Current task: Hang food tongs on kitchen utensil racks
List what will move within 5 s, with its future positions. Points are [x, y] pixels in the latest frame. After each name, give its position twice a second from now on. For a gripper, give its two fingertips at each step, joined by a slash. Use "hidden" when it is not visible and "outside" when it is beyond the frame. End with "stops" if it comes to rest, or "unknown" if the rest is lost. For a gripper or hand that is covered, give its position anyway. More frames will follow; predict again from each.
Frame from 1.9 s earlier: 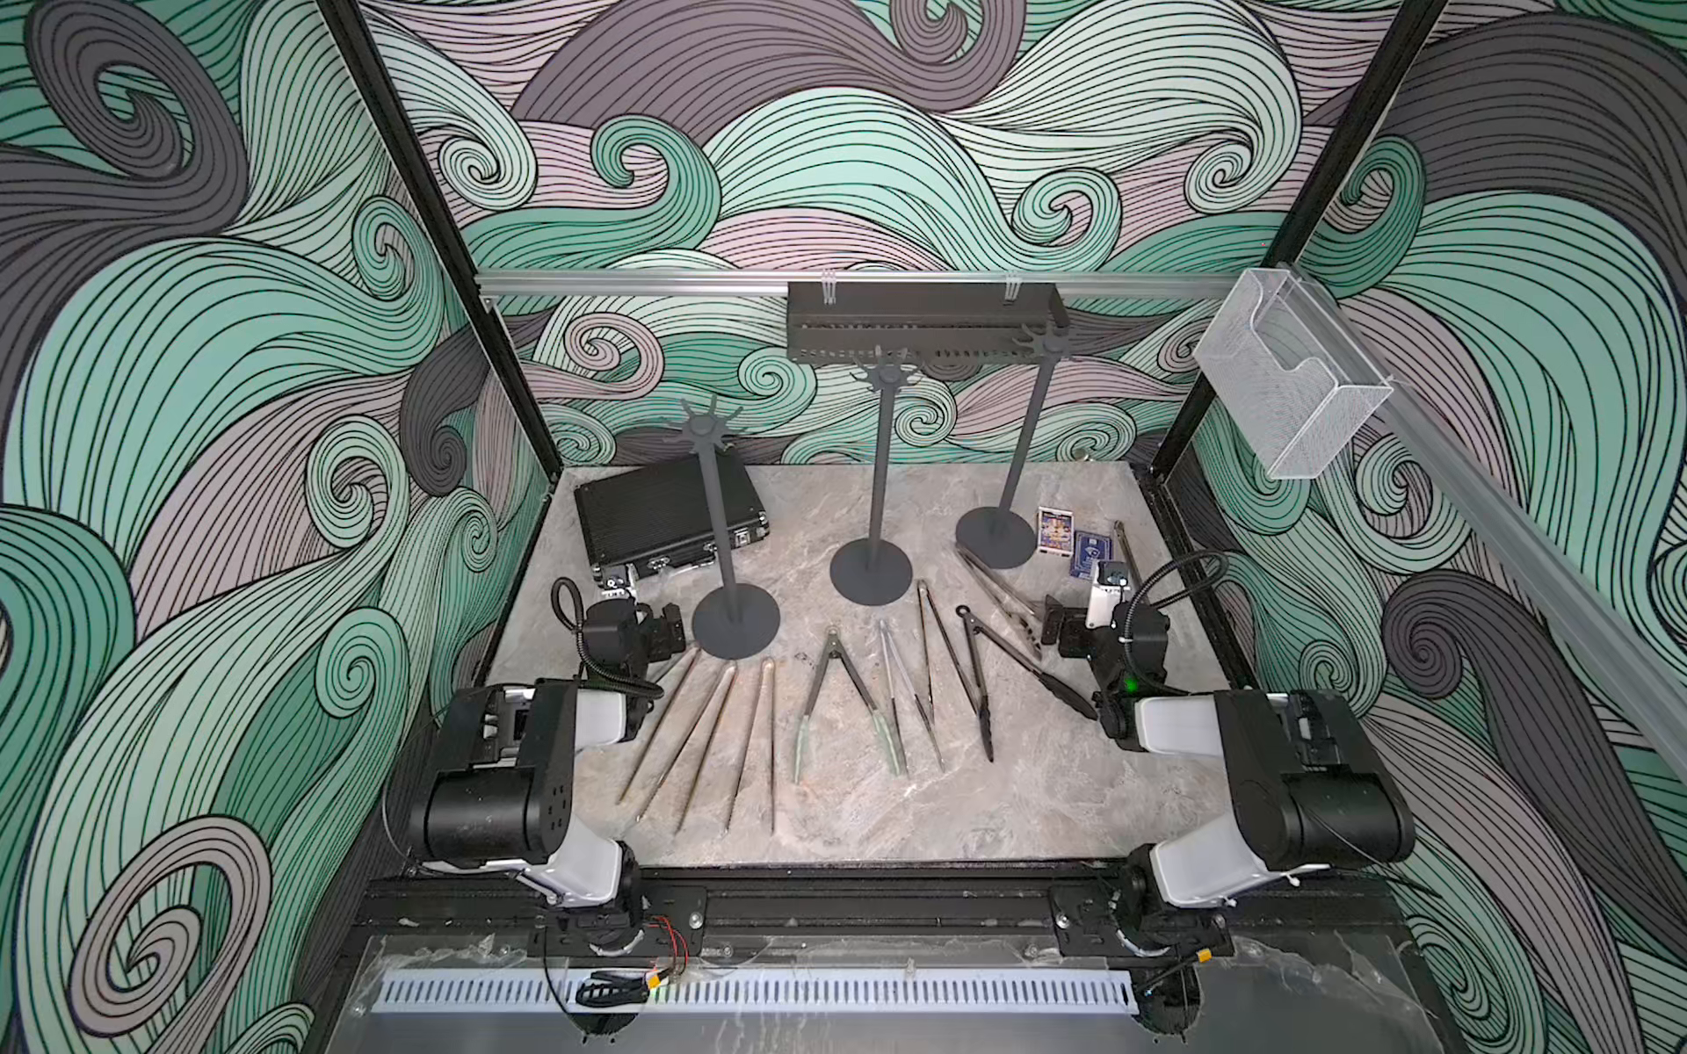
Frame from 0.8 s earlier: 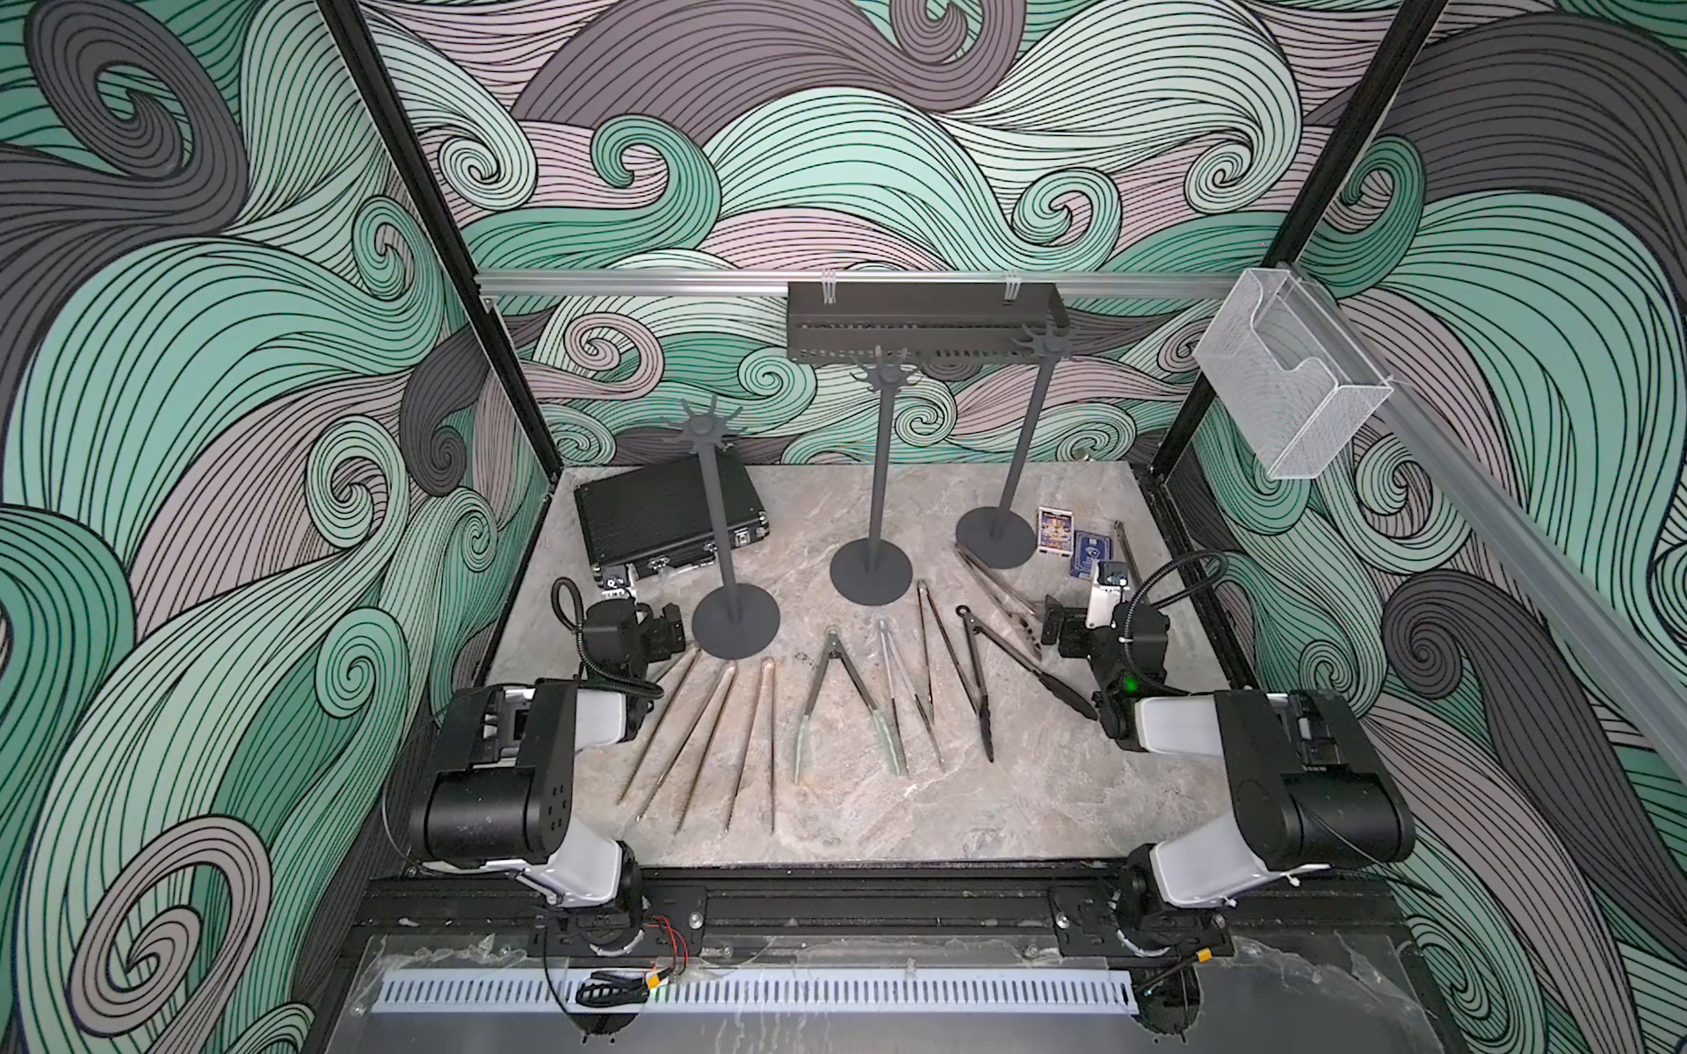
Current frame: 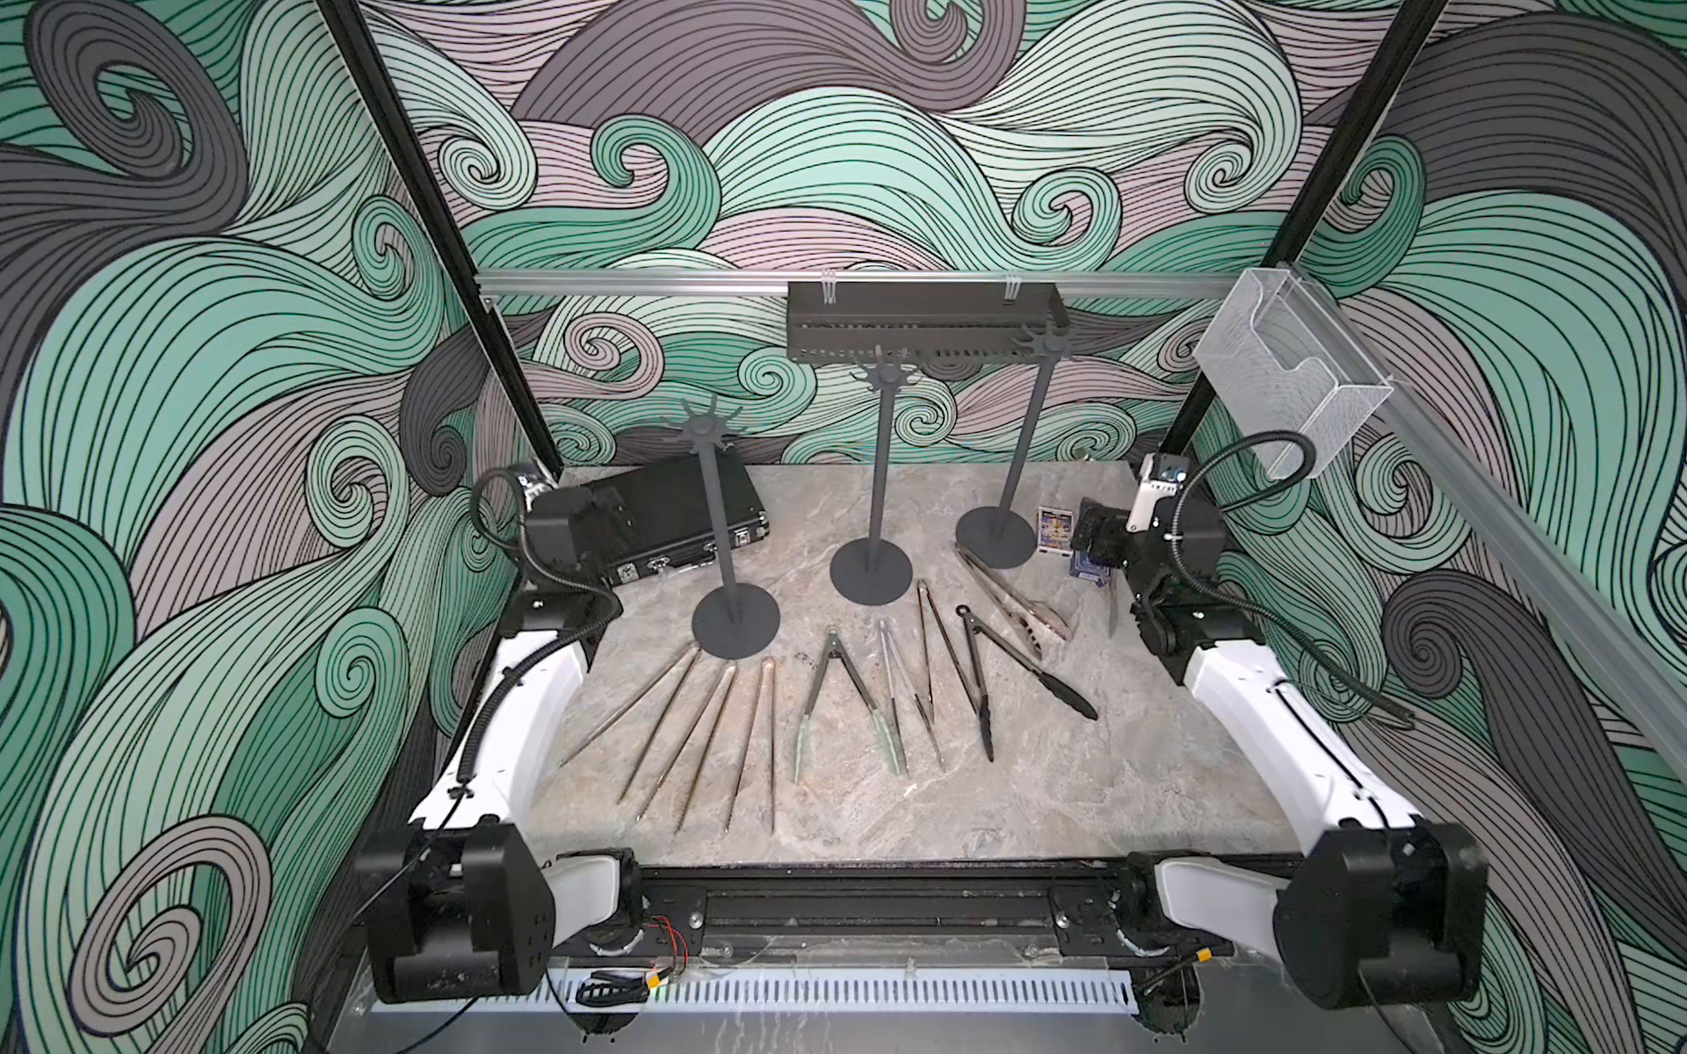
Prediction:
long steel tongs: [641, 717] [641, 717] [641, 717] [641, 717] [641, 717] [641, 717] [641, 717] [641, 714] [643, 710] [631, 669] [616, 619]
robot's left gripper: [536, 533]/[603, 498] [571, 596]/[639, 568] [635, 669]/[677, 650] [644, 675]/[687, 656] [620, 658]/[662, 650] [617, 681]/[658, 679] [626, 694]/[656, 695] [636, 699]/[654, 700] [629, 699]/[633, 700] [618, 694]/[622, 695] [586, 599]/[590, 599]
robot's right gripper: [1085, 503]/[1155, 514] [1099, 588]/[1174, 606] [1052, 667]/[1121, 681] [1022, 677]/[1086, 686] stops

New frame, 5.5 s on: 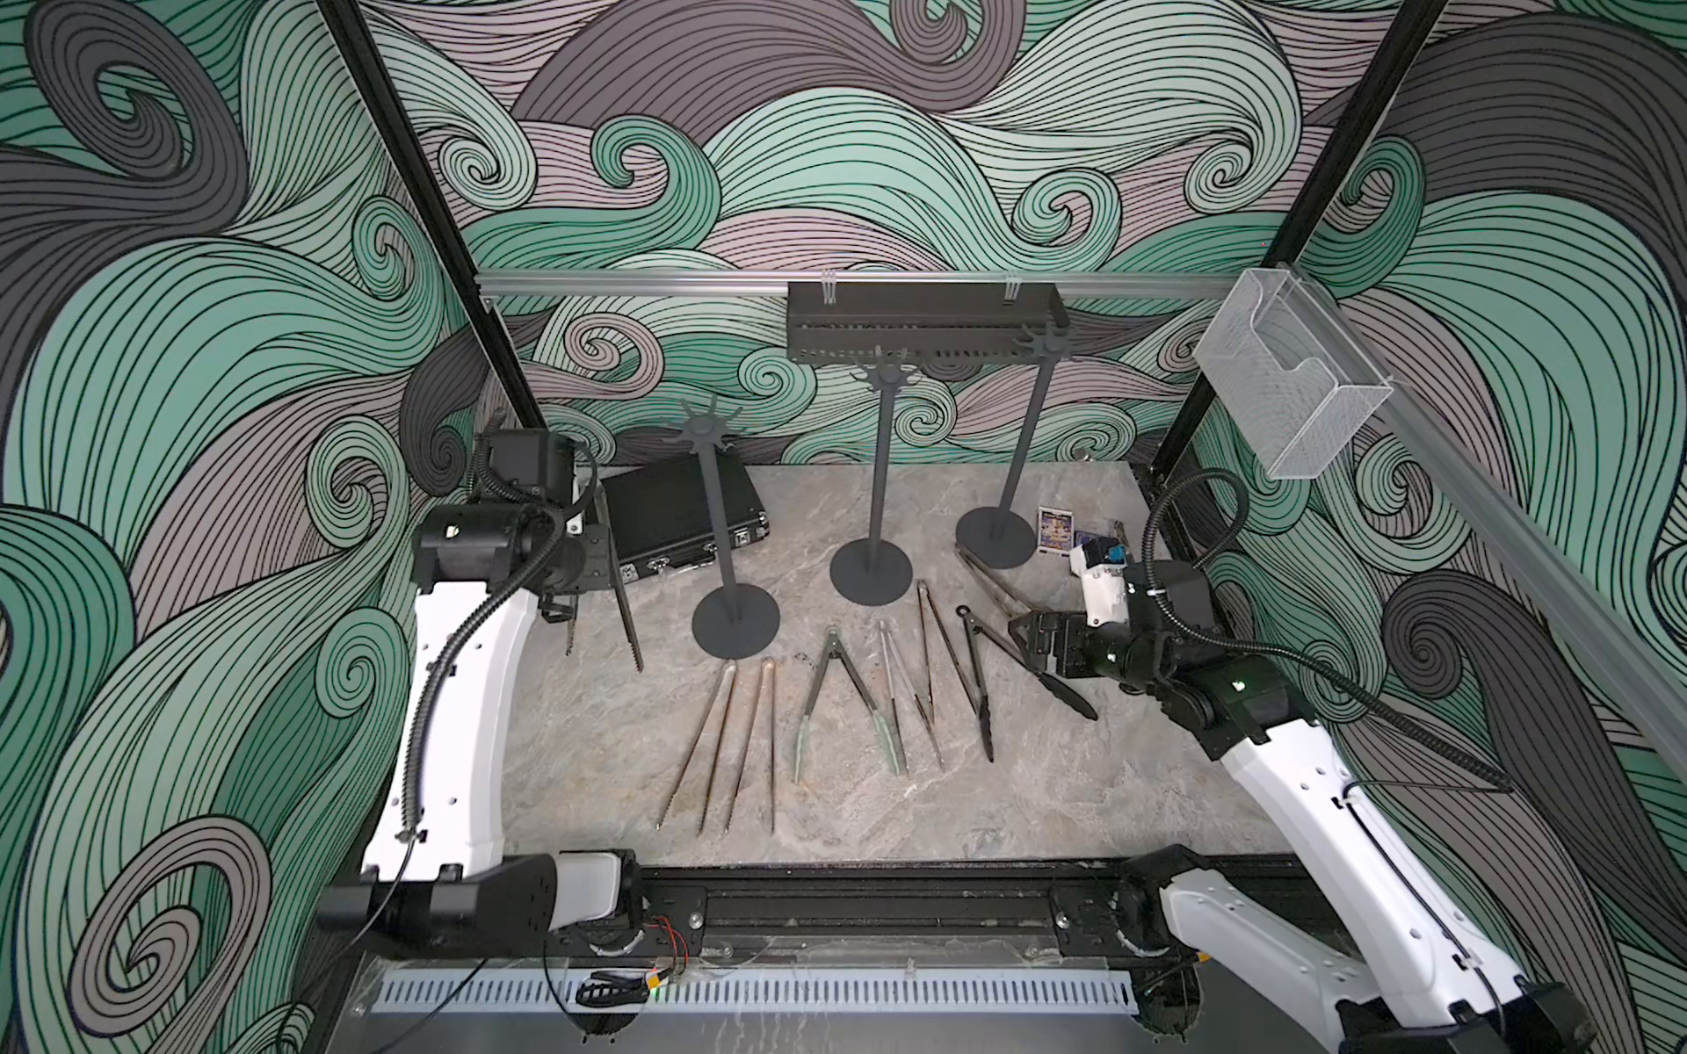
long steel tongs: [601, 569] [629, 548] [656, 526] [662, 516] [665, 515] [664, 515] [659, 514] [662, 514] stops
robot's left gripper: [574, 567]/[578, 567] [623, 535]/[627, 536] [653, 507]/[657, 509] [651, 496]/[654, 498] [651, 490]/[655, 491] [655, 491]/[658, 492] [644, 487]/[648, 488] [642, 490]/[645, 491] [647, 489]/[650, 490] [655, 489]/[658, 490] [662, 490]/[665, 490]

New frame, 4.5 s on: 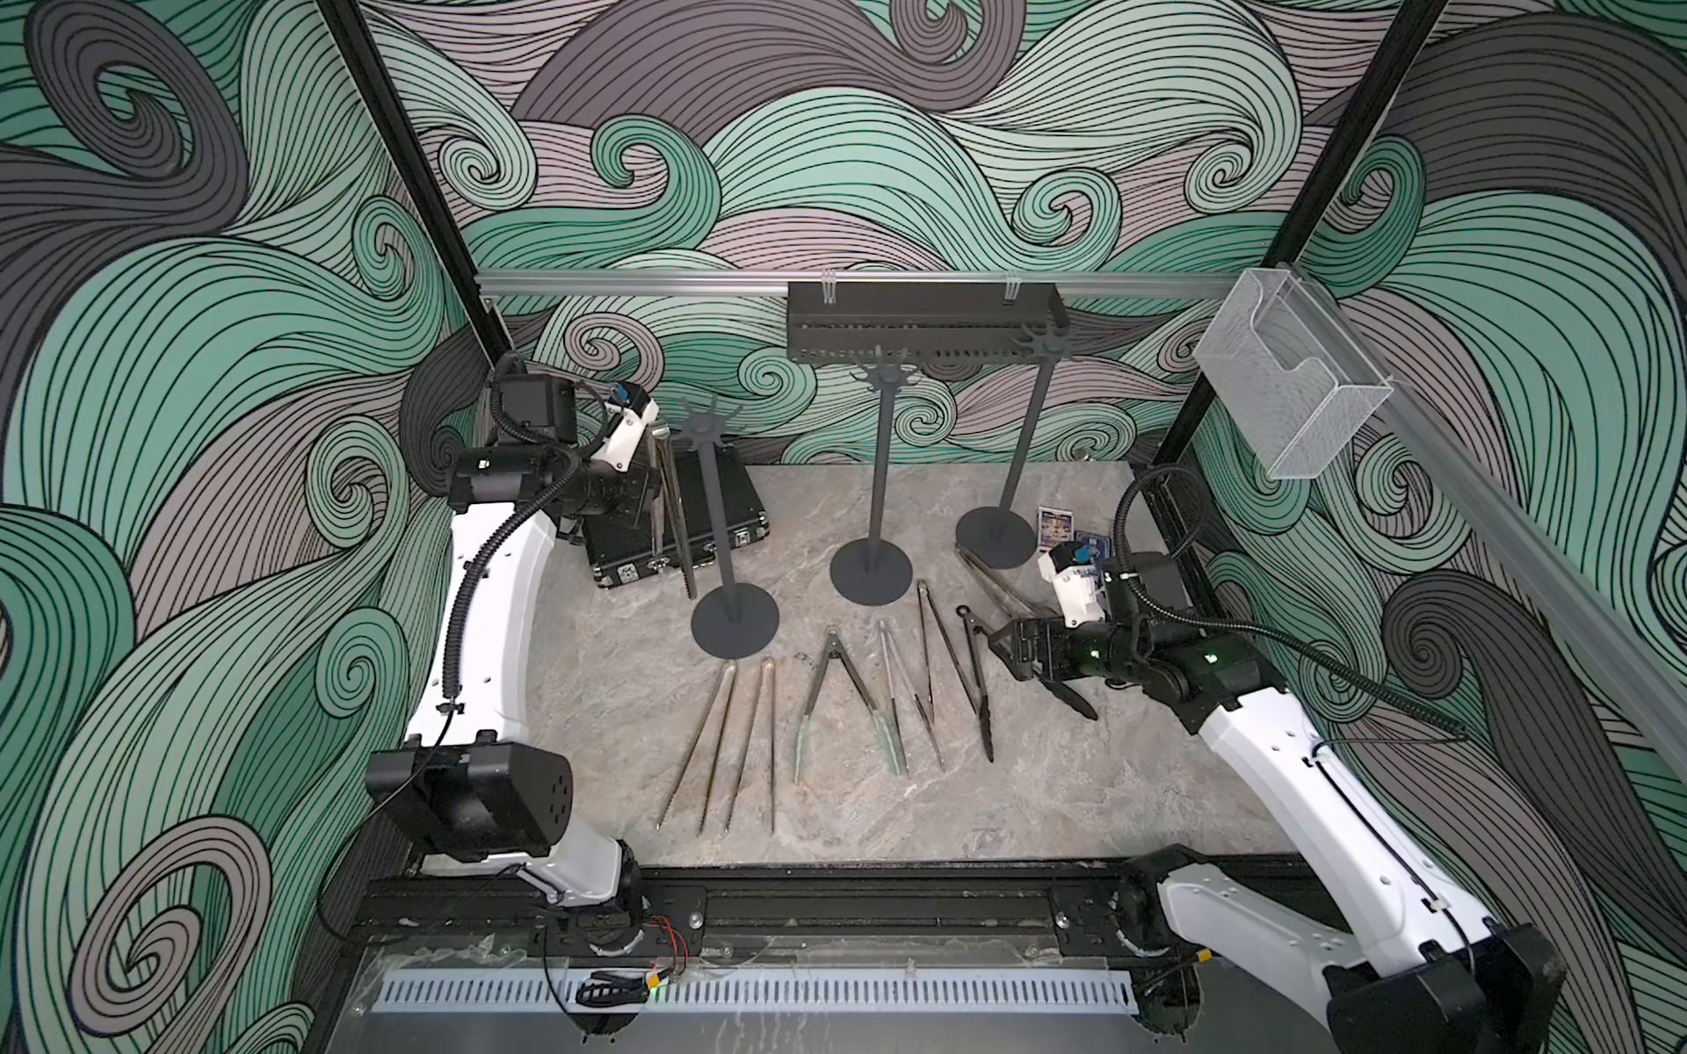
long steel tongs: [670, 514] [673, 514] [676, 514] [704, 503] [691, 511] stops
robot's left gripper: [655, 489]/[658, 490] [662, 490]/[665, 490] [662, 490]/[666, 492] [653, 486]/[672, 493] [629, 474]/[668, 487] [609, 455]/[656, 469] [569, 479]/[628, 486] [619, 553]/[671, 552] [640, 545]/[685, 544] stops
robot's right gripper: [990, 642]/[1048, 635] [989, 643]/[1046, 636] [988, 644]/[1045, 637] [987, 645]/[1044, 638] [986, 645]/[1042, 638] [983, 649]/[1039, 641] [1006, 662]/[1068, 660] [1106, 625]/[1165, 648] [1101, 592]/[1141, 602] [1106, 602]/[1128, 607] [1113, 607]/[1116, 608]

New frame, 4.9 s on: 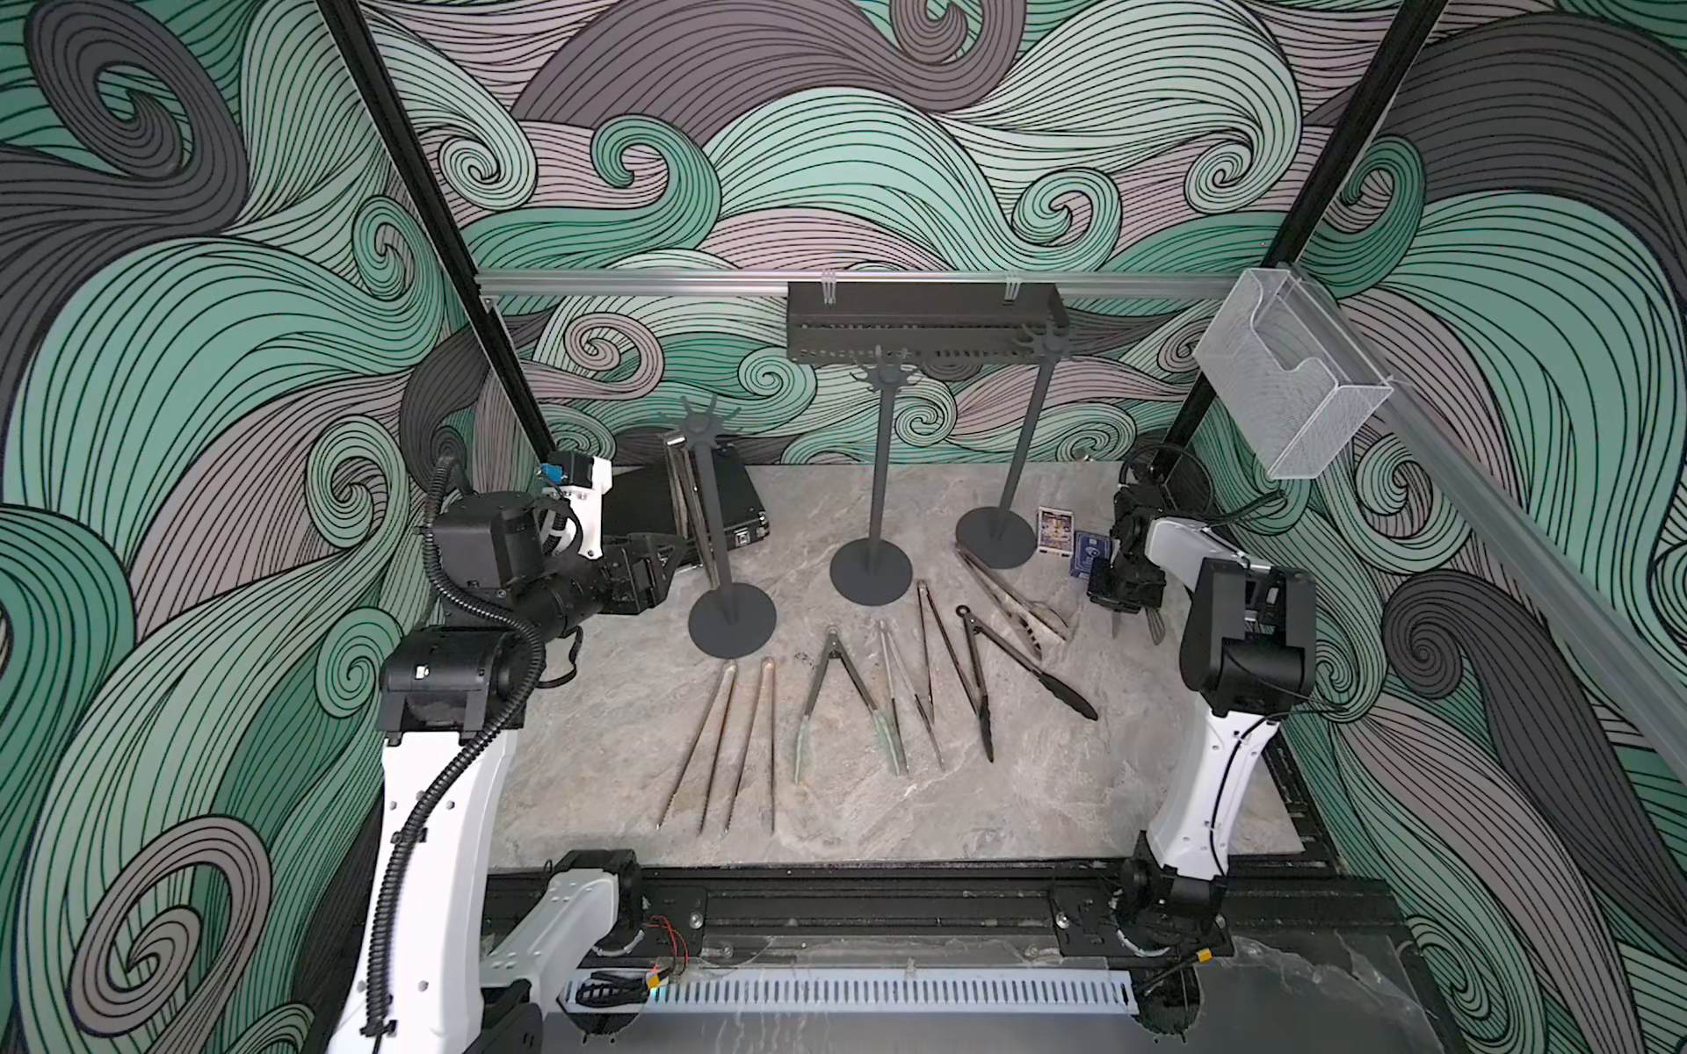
short steel tongs with wide tips: [1131, 582] [1133, 588] [1114, 533] [1021, 503] [877, 490] [822, 487] [792, 485] [774, 485] [768, 490] [766, 497] [764, 503]
robot's right gripper: [1111, 606]/[1119, 608] [1117, 615]/[1119, 616] [1116, 569]/[1118, 569] [1033, 559]/[1035, 558] [887, 558]/[889, 556] [822, 541]/[823, 539] [804, 549]/[805, 548] [792, 550]/[794, 548] [789, 558]/[791, 556] [779, 560]/[781, 558] [773, 566]/[779, 561]

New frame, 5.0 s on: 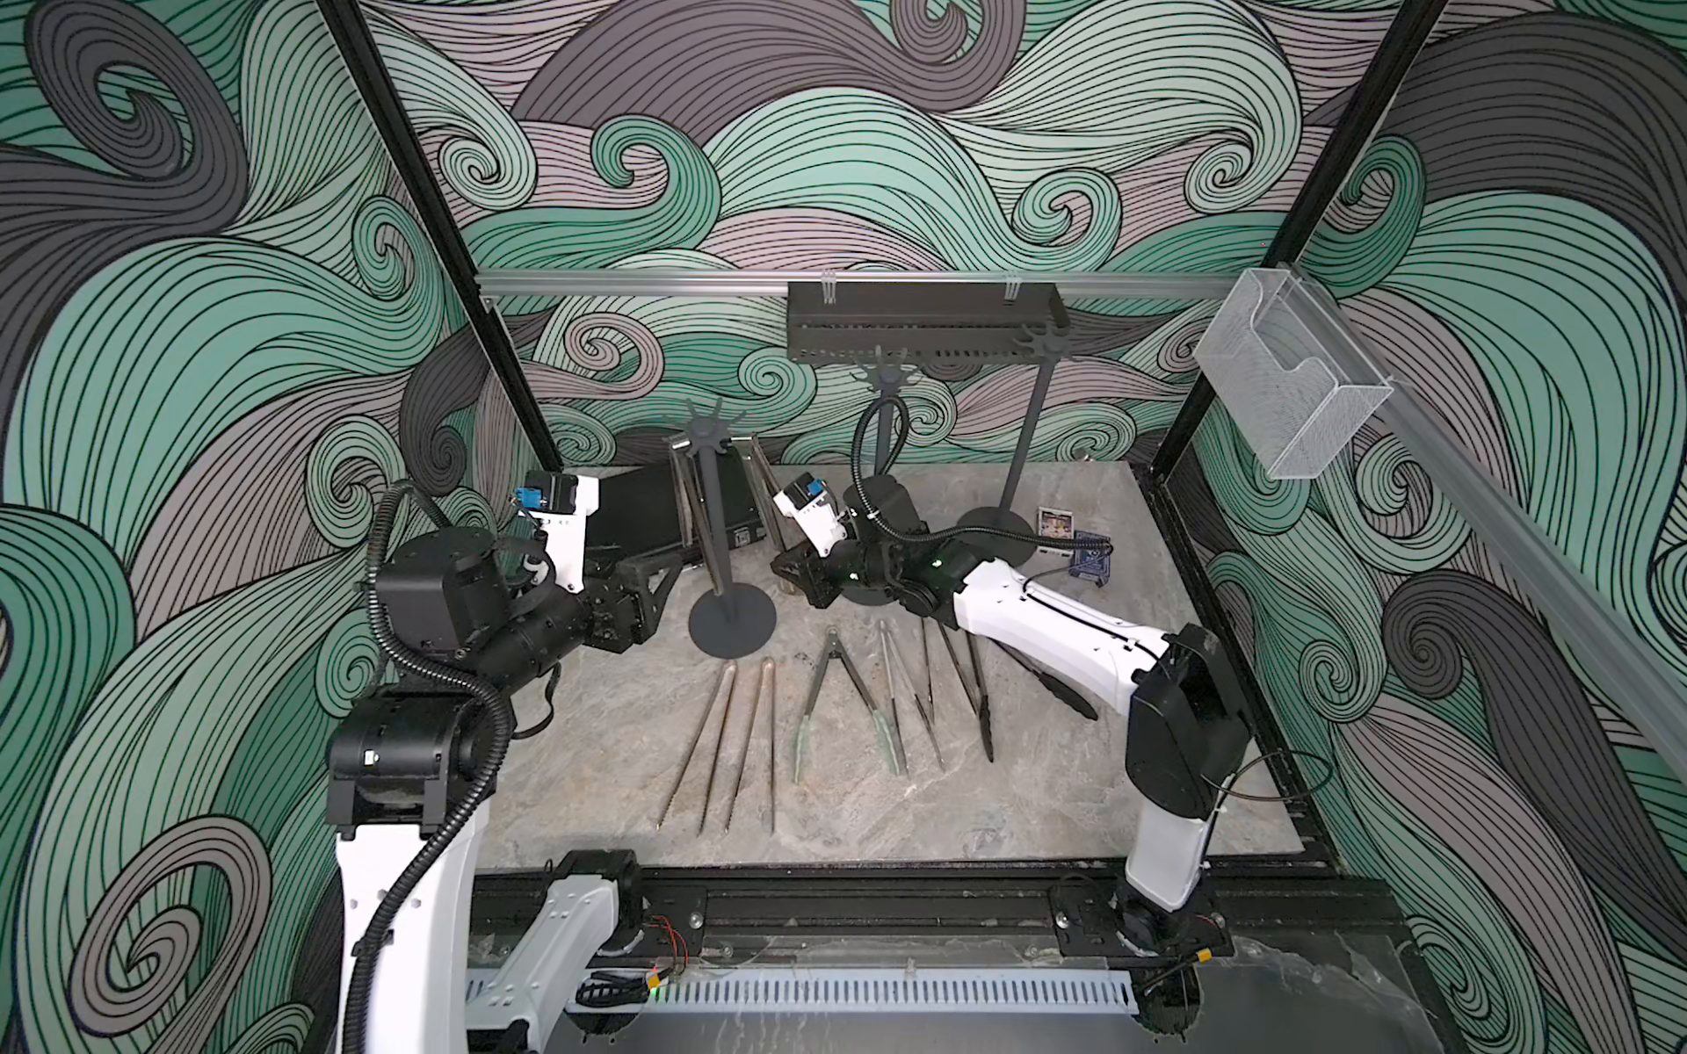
robot's left gripper: [625, 551]/[679, 561] [625, 551]/[679, 561] [626, 558]/[679, 565] [636, 604]/[681, 604] [690, 710]/[724, 708] [747, 777]/[781, 782] [798, 748]/[831, 754] [853, 706]/[889, 709] [850, 706]/[882, 707] [857, 706]/[883, 707] [869, 709]/[875, 708]
robot's right gripper: [773, 566]/[779, 561] [763, 559]/[773, 551] [776, 565]/[790, 553] [817, 568]/[832, 554] [934, 560]/[953, 547] [988, 579]/[1013, 569] [1011, 591]/[1041, 582] [1027, 603]/[1063, 596] stops

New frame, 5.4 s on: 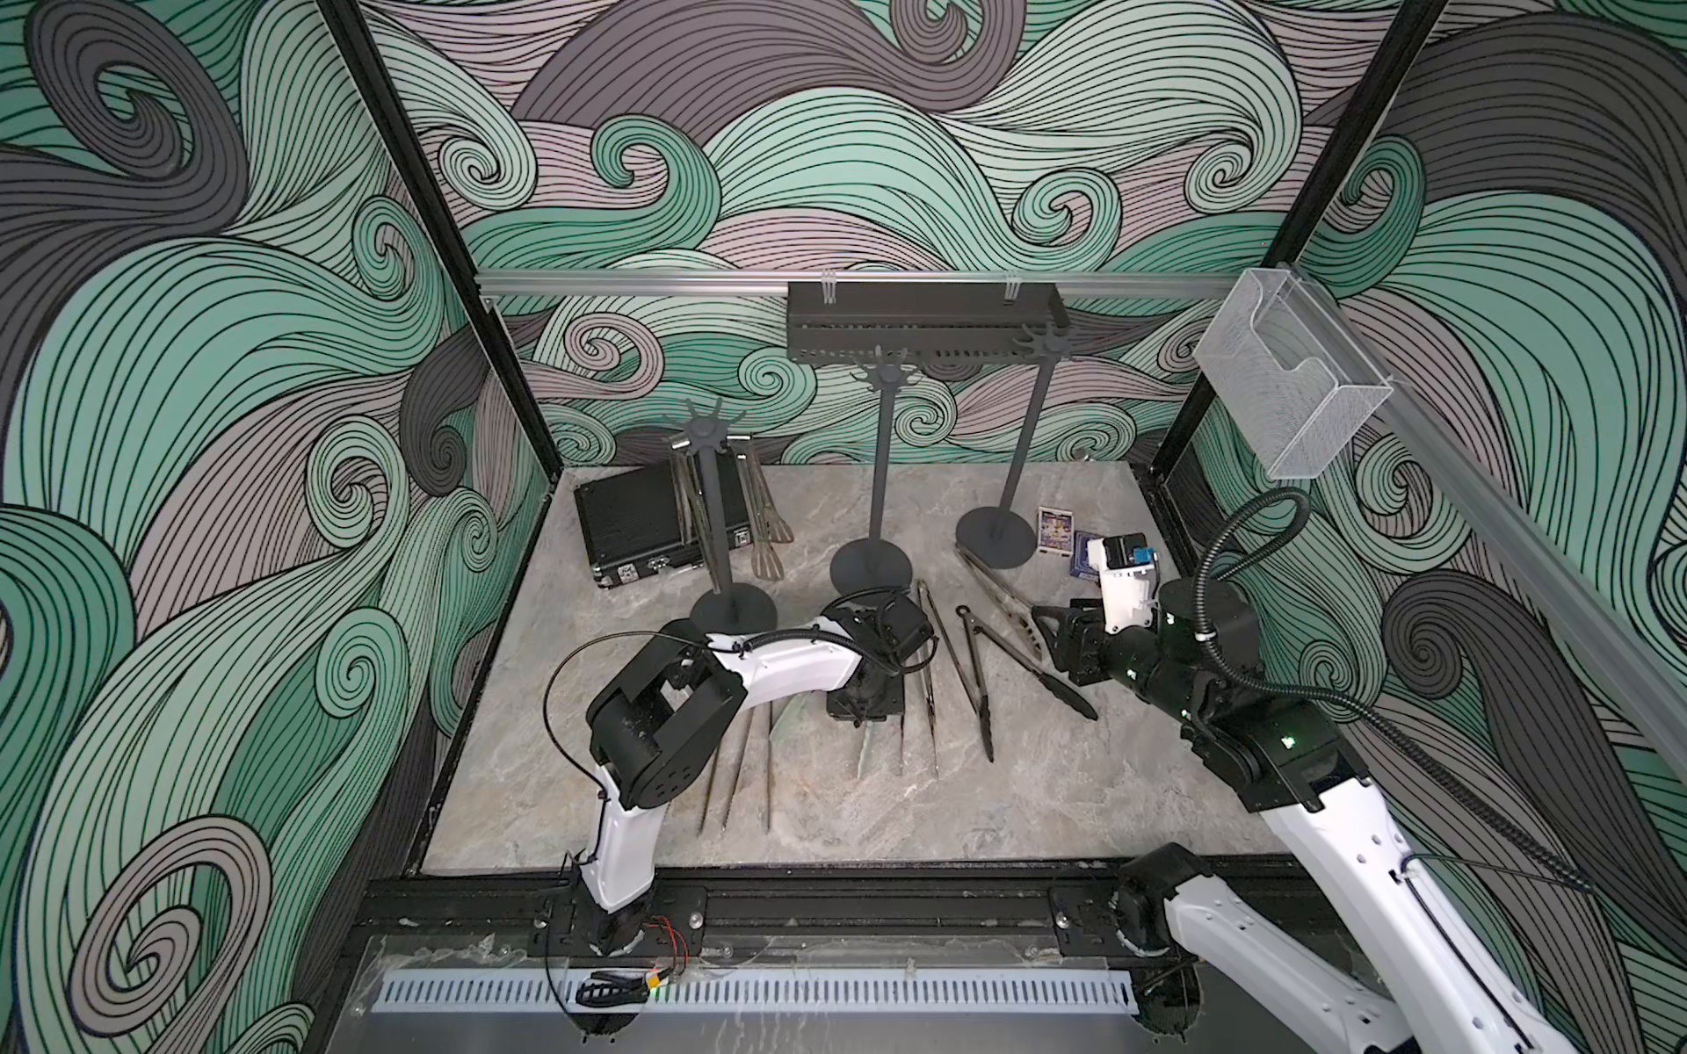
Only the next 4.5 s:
green-tipped tongs: [841, 696] [839, 675] [811, 629] [767, 584] [742, 557] [722, 540] [712, 554] stops
robot's left gripper: [868, 710]/[874, 710] [873, 672]/[879, 673] [839, 662]/[846, 663] [760, 598]/[768, 598] [706, 558]/[714, 556] [738, 566]/[745, 565] [730, 583]/[737, 582] stops
robot's right gripper: [1033, 611]/[1069, 604] [1037, 610]/[1073, 603] [1037, 572]/[1074, 567] [1015, 560]/[1049, 553] [991, 565]/[1022, 556] [986, 573]/[1017, 564] [978, 576]/[1008, 567] stops

